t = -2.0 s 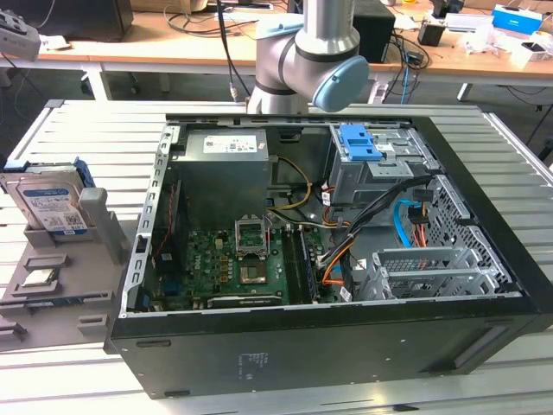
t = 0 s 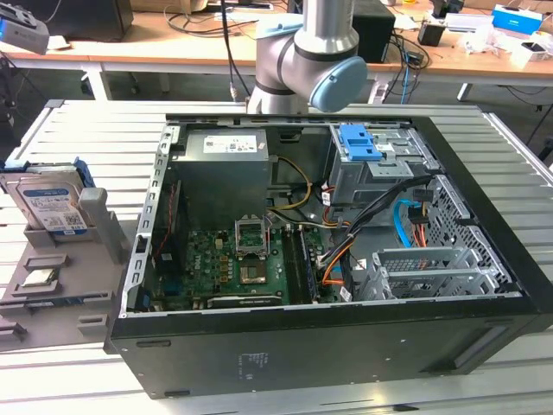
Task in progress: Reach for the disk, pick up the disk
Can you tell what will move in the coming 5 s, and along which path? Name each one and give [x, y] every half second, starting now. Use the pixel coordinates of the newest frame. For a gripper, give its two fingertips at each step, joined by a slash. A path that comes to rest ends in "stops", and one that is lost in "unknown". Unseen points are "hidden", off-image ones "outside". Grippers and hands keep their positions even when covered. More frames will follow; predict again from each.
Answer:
black robot gripper: [0, 170]/[13, 146] [2, 173]/[15, 150] [3, 176]/[18, 153] [5, 178]/[20, 156] [7, 180]/[22, 158] [10, 182]/[25, 161] [14, 186]/[28, 165] [17, 189]/[31, 169] [21, 195]/[35, 174] [23, 198]/[36, 177] [24, 200]/[37, 179]

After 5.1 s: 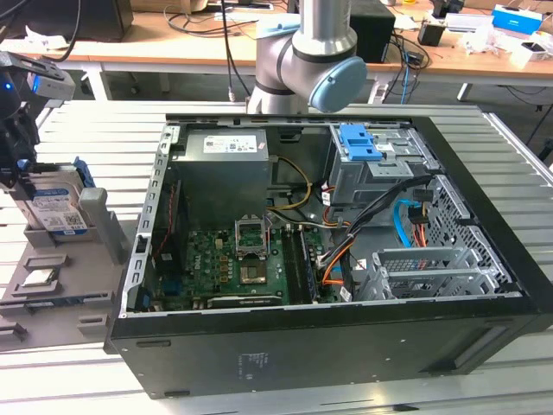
hard disk in blue caddy: [53, 201] [53, 200] [54, 200] [54, 200] [53, 199] [53, 197] [51, 193] [50, 188] [49, 183] [48, 179] [47, 176]
black robot gripper: [24, 200]/[37, 179] [25, 199]/[34, 183] [26, 198]/[33, 186] [26, 198]/[33, 186] [25, 197]/[32, 185] [24, 195]/[31, 183] [22, 191]/[29, 179] [20, 186]/[27, 174] [17, 181]/[24, 169] [15, 176]/[22, 164] [13, 173]/[20, 161]

